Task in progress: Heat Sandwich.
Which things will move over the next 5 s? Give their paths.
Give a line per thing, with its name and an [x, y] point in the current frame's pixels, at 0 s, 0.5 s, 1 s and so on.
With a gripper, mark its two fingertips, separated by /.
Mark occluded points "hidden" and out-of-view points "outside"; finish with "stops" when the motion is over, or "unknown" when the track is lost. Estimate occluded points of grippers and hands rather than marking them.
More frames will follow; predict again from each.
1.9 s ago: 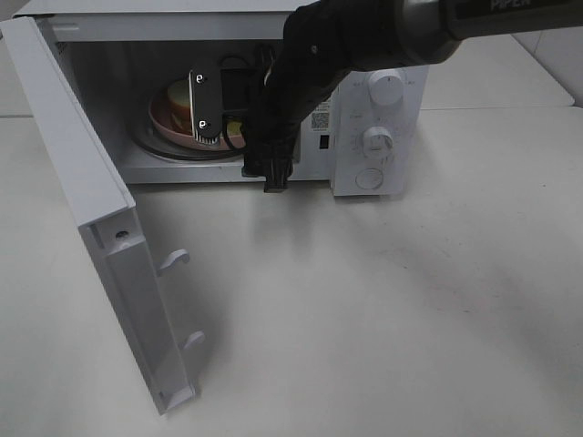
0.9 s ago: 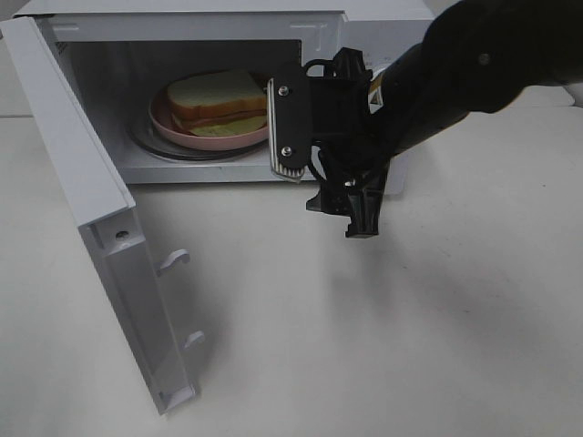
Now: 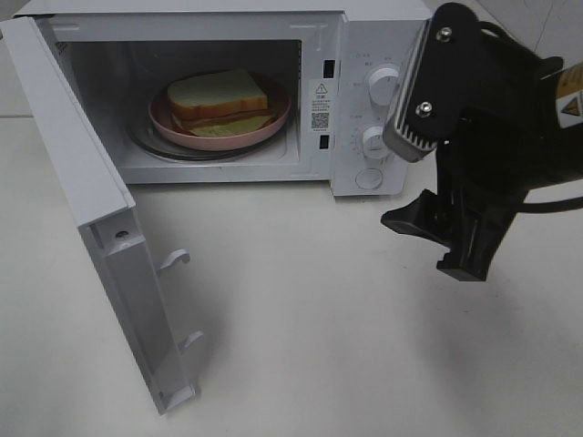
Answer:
right gripper: [407, 147]/[383, 219] [536, 154]/[482, 229] outside outside outside outside outside outside outside outside outside

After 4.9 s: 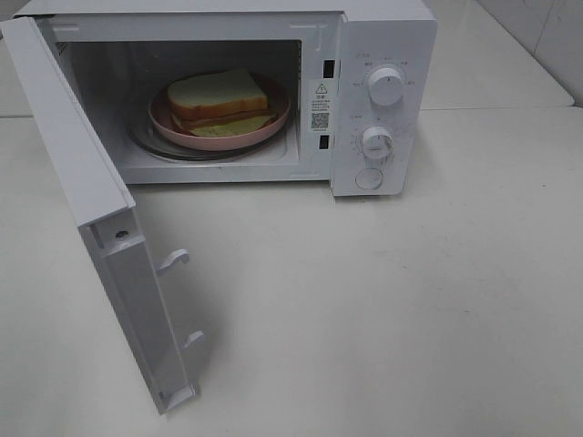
microwave door: [98, 206] [98, 206] [98, 206] [98, 206] [98, 206] [98, 206] [108, 201] [148, 174] [167, 142] [182, 116] [182, 112]
left gripper: outside outside outside outside outside outside [29, 141]/[32, 151] [105, 127]/[110, 136] [172, 103]/[179, 109] [234, 83]/[241, 88] [272, 79]/[280, 84]

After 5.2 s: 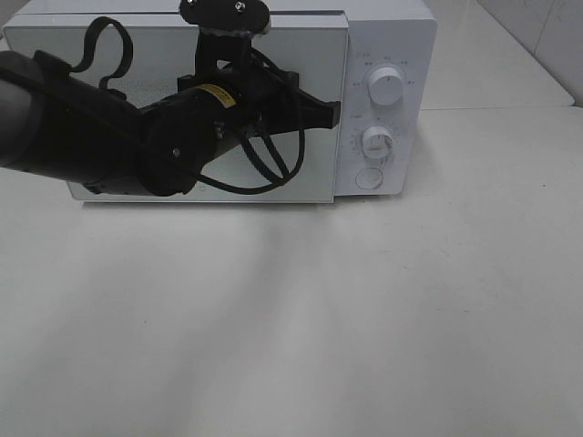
left gripper: [287, 77]/[295, 82] [287, 69]/[295, 73] [285, 80]/[293, 84] [283, 91]/[290, 95] [281, 102]/[288, 106] [287, 175]/[294, 176] [275, 244]/[283, 242] outside outside outside outside

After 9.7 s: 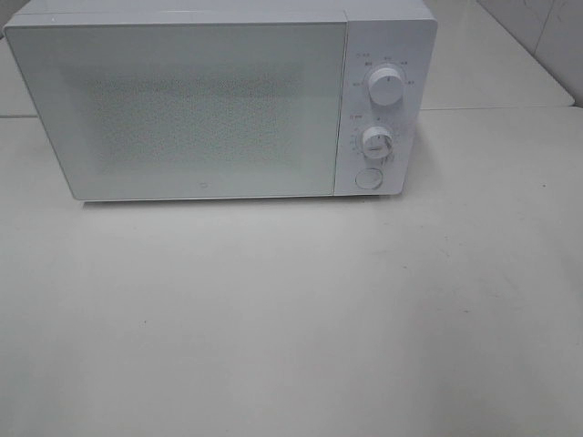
right gripper: outside outside [560, 80]/[579, 75] [490, 117]/[522, 117] [434, 138]/[475, 141] [399, 137]/[443, 140] [365, 136]/[412, 138] [354, 137]/[397, 139] [358, 139]/[393, 140] [363, 141]/[390, 142] [363, 140]/[390, 144]

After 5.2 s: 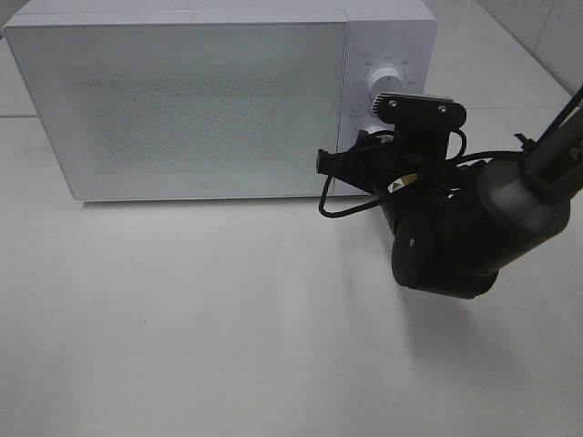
right gripper: [363, 139]/[390, 145] [367, 135]/[386, 150] [371, 130]/[382, 155] [378, 130]/[375, 156] [381, 129]/[373, 157] [381, 129]/[373, 157] [378, 121]/[369, 171] [373, 110]/[364, 192] [367, 119]/[369, 206] [361, 143]/[381, 225] [349, 175]/[361, 217]

